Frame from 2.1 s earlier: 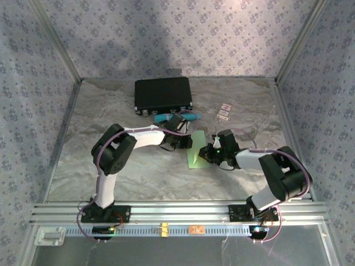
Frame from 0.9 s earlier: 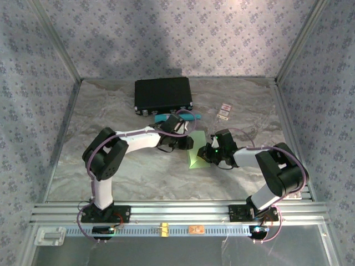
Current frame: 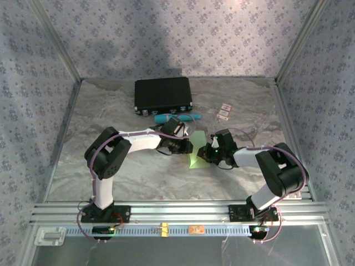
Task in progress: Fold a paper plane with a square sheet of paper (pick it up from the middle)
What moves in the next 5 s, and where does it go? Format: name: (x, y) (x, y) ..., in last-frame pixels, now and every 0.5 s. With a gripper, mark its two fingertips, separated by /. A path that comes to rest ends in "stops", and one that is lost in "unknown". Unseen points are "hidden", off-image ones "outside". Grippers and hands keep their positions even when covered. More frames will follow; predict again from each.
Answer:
robot's left gripper: (189, 152)/(192, 152) (190, 152)/(190, 152) (189, 152)/(189, 152) (189, 152)/(189, 152) (189, 153)/(190, 153) (187, 147)/(190, 147) (196, 159)/(197, 159) (196, 161)/(196, 161) (193, 164)/(194, 163) (191, 166)/(192, 166) (186, 169)/(187, 169)

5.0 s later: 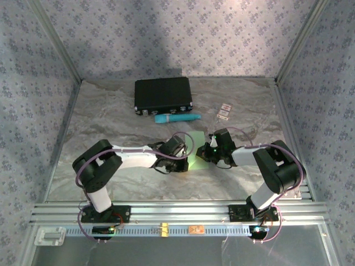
robot's left gripper: (186, 169)/(187, 169) (193, 163)/(193, 163) (190, 168)/(190, 168) (183, 172)/(184, 172) (189, 160)/(190, 160) (191, 158)/(192, 158) (191, 161)/(192, 161) stops
robot's right gripper: (196, 154)/(197, 154) (196, 154)/(197, 154) (196, 154)/(197, 155) (196, 154)/(197, 155) (197, 155)/(198, 155) (198, 155)/(198, 155) (198, 155)/(198, 155) (196, 155)/(196, 156) (203, 152)/(203, 152) (200, 149)/(201, 150) (208, 145)/(208, 146)

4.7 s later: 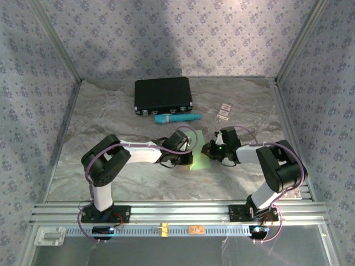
robot's left gripper: (191, 161)/(191, 161) (191, 161)/(191, 161) (189, 161)/(189, 161) (193, 158)/(193, 158) (193, 164)/(194, 164) (193, 164)/(194, 164) (192, 164)/(193, 164) (189, 166)/(190, 166) (186, 169)/(187, 169) (183, 166)/(185, 166) (191, 153)/(192, 153)
robot's right gripper: (201, 151)/(202, 152) (207, 144)/(208, 144) (199, 152)/(200, 152) (200, 152)/(200, 152) (200, 152)/(201, 152) (200, 150)/(201, 151) (197, 157)/(197, 157) (196, 157)/(196, 157) (196, 157)/(196, 157) (196, 155)/(198, 156) (201, 158)/(205, 160)

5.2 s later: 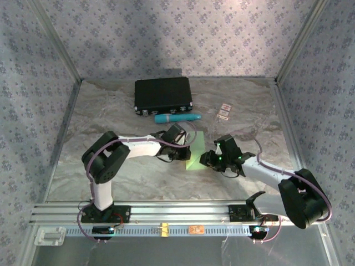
light green paper sheet: (196, 150) (195, 150) (194, 150) (195, 150) (195, 150) (195, 150) (204, 148) (216, 145) (212, 144) (199, 149) (190, 155)
robot's left gripper: (189, 157)/(189, 157) (188, 158)/(189, 158) (188, 158)/(189, 158) (188, 158)/(189, 158) (188, 158)/(189, 158) (188, 158)/(190, 158) (177, 149)/(184, 149) (158, 148)/(169, 147) (144, 146)/(159, 142) (136, 147)/(151, 142) (134, 149)/(149, 143)
robot's right gripper: (201, 161)/(205, 164) (200, 162)/(206, 166) (196, 154)/(202, 159) (196, 151)/(201, 155) (198, 150)/(200, 152) (200, 148)/(200, 148) (207, 144)/(207, 144) (221, 143)/(221, 143) (215, 141)/(215, 141) (195, 147)/(195, 147) (184, 150)/(192, 149)

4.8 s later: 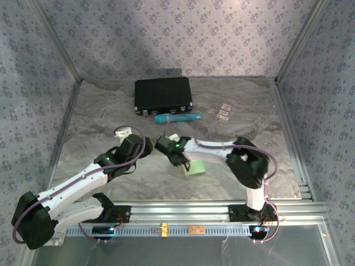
robot's left gripper: (132, 148)/(147, 142) (154, 153)/(166, 150) (170, 159)/(180, 155) (175, 158)/(184, 154) (179, 158)/(186, 155) (180, 158)/(185, 155) (181, 157)/(186, 155) (182, 156)/(187, 153) (182, 156)/(187, 153) (183, 156)/(187, 154) (184, 156)/(184, 156)
robot's right gripper: (180, 157)/(185, 155) (202, 152)/(205, 153) (198, 157)/(198, 157) (198, 159)/(198, 159) stops

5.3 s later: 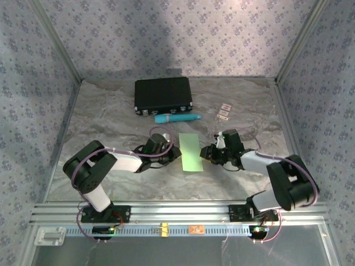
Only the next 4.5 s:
light green paper sheet: (191, 152) (186, 152) (186, 153) (186, 153) (186, 152) (186, 152) (186, 152) (186, 155) (186, 157) (187, 159)
robot's left gripper: (181, 153)/(182, 153) (177, 154)/(177, 154) (177, 154)/(177, 154) (177, 154)/(177, 154) (177, 153)/(177, 153) (178, 153)/(178, 152) (176, 154)/(178, 152) (162, 154)/(171, 147) (166, 147)/(172, 143) (179, 143)/(180, 142)
robot's right gripper: (199, 155)/(202, 157) (188, 161)/(196, 156) (180, 175)/(186, 165) (178, 173)/(183, 164) (180, 170)/(183, 165) (181, 168)/(182, 167) (181, 167)/(181, 167) (187, 163)/(187, 163) (183, 168)/(183, 168) (182, 169)/(182, 169)

